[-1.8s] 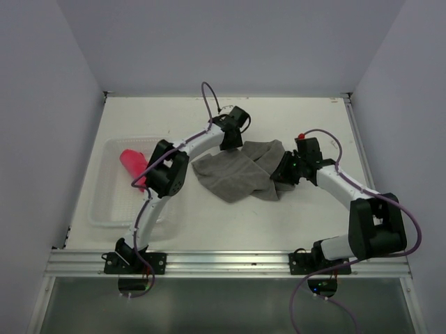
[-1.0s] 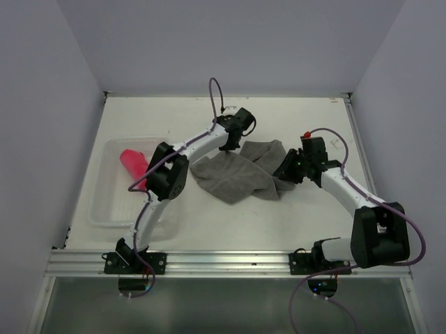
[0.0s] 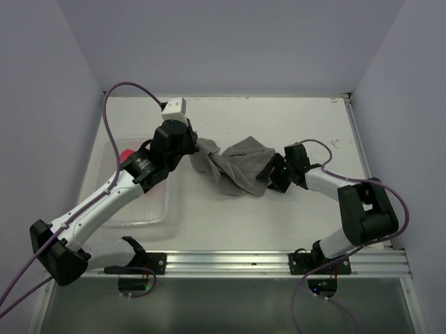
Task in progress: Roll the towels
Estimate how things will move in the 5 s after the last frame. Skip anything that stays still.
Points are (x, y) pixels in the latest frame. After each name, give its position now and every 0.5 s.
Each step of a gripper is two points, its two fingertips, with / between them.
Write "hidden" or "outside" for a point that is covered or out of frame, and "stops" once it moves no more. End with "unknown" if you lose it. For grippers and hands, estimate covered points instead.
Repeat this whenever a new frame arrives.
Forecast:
gray towel: (235, 166) (240, 160) (274, 154) (282, 167) (264, 149) (252, 148) (252, 148) (252, 148) (252, 149) (255, 156) (253, 166)
robot's left gripper: (195, 135)/(195, 135) (187, 129)/(187, 129) (189, 124)/(189, 124) (190, 141)/(190, 141) (189, 148)/(189, 148) (186, 149)/(186, 149) (183, 150)/(183, 150) (180, 152)/(180, 152) (178, 153)/(178, 153) (168, 137)/(168, 137) (172, 146)/(172, 146)
robot's right gripper: (258, 177)/(268, 186) (268, 176)/(269, 176) (321, 142)/(321, 142) (322, 143)/(322, 143) (277, 110)/(285, 116) (316, 140)/(322, 146) (310, 161)/(314, 172) (310, 152)/(312, 162) (311, 155)/(311, 155) (339, 140)/(339, 140) (319, 152)/(319, 152)

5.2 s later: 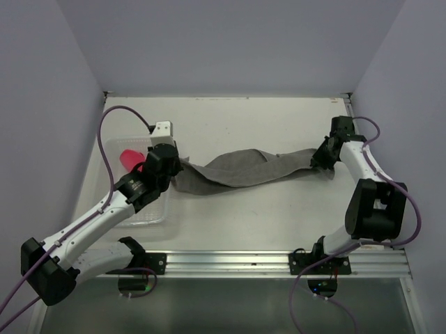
gray towel: (249, 170) (249, 170) (249, 170) (249, 170) (249, 170) (249, 170) (249, 170) (249, 170) (252, 160) (254, 150) (259, 136)
clear plastic basket: (131, 182) (131, 182) (131, 182) (131, 182) (131, 182) (131, 182) (131, 182) (129, 182) (124, 182) (119, 183) (116, 183)
rolled pink towel: (139, 170) (139, 170) (139, 170) (139, 170) (139, 170) (139, 170) (139, 170) (138, 170) (134, 171) (129, 171) (126, 172)
robot's left gripper: (175, 152)/(175, 152) (175, 154)/(175, 154) (172, 155)/(172, 155) (174, 156)/(174, 156) (174, 156)/(174, 156) (174, 156)/(174, 156) (182, 156)/(182, 156) (176, 163)/(176, 163) (166, 167)/(166, 167) (159, 155)/(159, 155) (151, 112)/(151, 112)
robot's right gripper: (312, 165)/(314, 166) (330, 177)/(333, 184) (333, 183)/(336, 190) (333, 177)/(338, 185) (331, 178)/(337, 184) (334, 180)/(334, 180) (338, 160)/(338, 161) (335, 158)/(335, 158) (332, 158)/(332, 158) (334, 147)/(334, 147) (372, 110)/(372, 111)

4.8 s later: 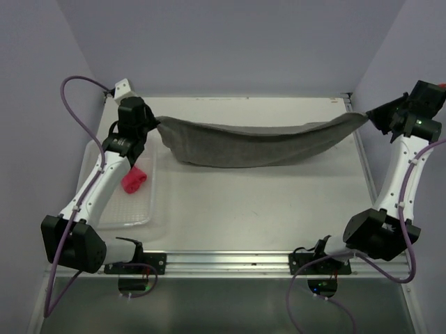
gray towel: (255, 143) (266, 121) (257, 107) (254, 149) (254, 159) (254, 159) (254, 156) (253, 154) stops
robot's left gripper: (151, 114)/(151, 114) (150, 94)/(150, 94) (148, 79)/(148, 79) (158, 136)/(158, 136) (160, 152)/(160, 152) (160, 147)/(160, 147) (161, 132)/(161, 132) (162, 128)/(162, 128) (162, 124)/(162, 124) (163, 126)/(164, 125) (162, 125)/(171, 119)
robot's right gripper: (369, 114)/(369, 114) (377, 87)/(377, 87) (375, 91)/(375, 91) (355, 148)/(355, 148) (352, 177)/(352, 177) (354, 171)/(354, 171) (349, 158)/(350, 158) (350, 153)/(350, 153) (345, 145)/(345, 145) (343, 142)/(343, 143) (341, 138)/(342, 147)

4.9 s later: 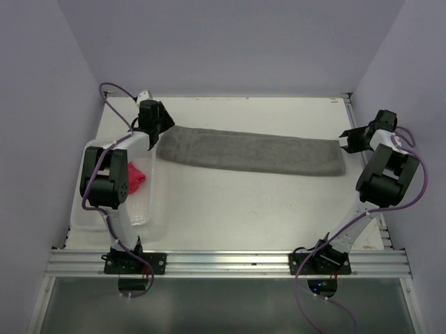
robot's left gripper: (162, 125)/(171, 119) (160, 120)/(174, 113) (160, 112)/(178, 107) (170, 119)/(191, 119) (177, 126)/(200, 129) stops
robot's right gripper: (341, 138)/(343, 147) (342, 146)/(347, 155) (337, 157)/(348, 167) (341, 154)/(354, 162) (338, 160)/(346, 164) (337, 159)/(341, 161) (338, 160)/(339, 160) (335, 157)/(335, 157) (318, 147)/(319, 147) (295, 124)/(296, 125) (336, 125)/(337, 125)

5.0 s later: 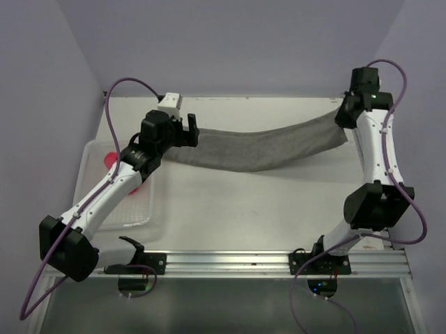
gray towel: (256, 147) (281, 156) (278, 158) (269, 154) (264, 153) (260, 154) (259, 154) (259, 154) (259, 154) (249, 161) (236, 169)
robot's left gripper: (174, 128)/(198, 131) (176, 130)/(200, 133) (179, 130)/(202, 134) (180, 130)/(203, 134) (180, 130)/(203, 134) (180, 130)/(203, 134) (184, 130)/(205, 134) (230, 129)/(232, 130) (232, 144)/(232, 144) (222, 156)/(222, 156) (198, 176)/(198, 176)
robot's right gripper: (341, 125)/(342, 125) (380, 135)/(381, 135) (321, 122)/(321, 123) (263, 113)/(264, 113) (247, 119)/(247, 119) (222, 127)/(230, 129) (249, 120)/(254, 122) (288, 151)/(289, 152) (286, 160)/(287, 161) (274, 172)/(275, 172) (261, 181)/(263, 181)

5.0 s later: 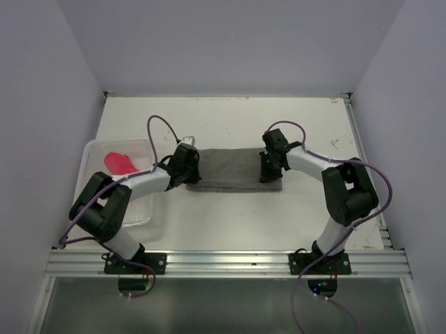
gray towel: (236, 170) (233, 177) stops
robot's left gripper: (198, 176)/(198, 176) (189, 172)/(196, 171) (226, 124)/(241, 125) (260, 143)/(272, 146) (267, 147)/(278, 149) (276, 158)/(285, 159) (275, 164)/(283, 165) (273, 165)/(281, 165) (275, 166)/(277, 166) (273, 166)/(274, 166) (274, 158)/(275, 158)
robot's right gripper: (261, 181)/(263, 181) (262, 176)/(270, 176) (284, 184)/(292, 189) (280, 190)/(288, 197) (277, 188)/(282, 192) (278, 192)/(280, 193) (279, 192)/(280, 193) (279, 193)/(280, 194) (279, 193)/(281, 194) (277, 193)/(279, 194) (280, 189)/(281, 189)

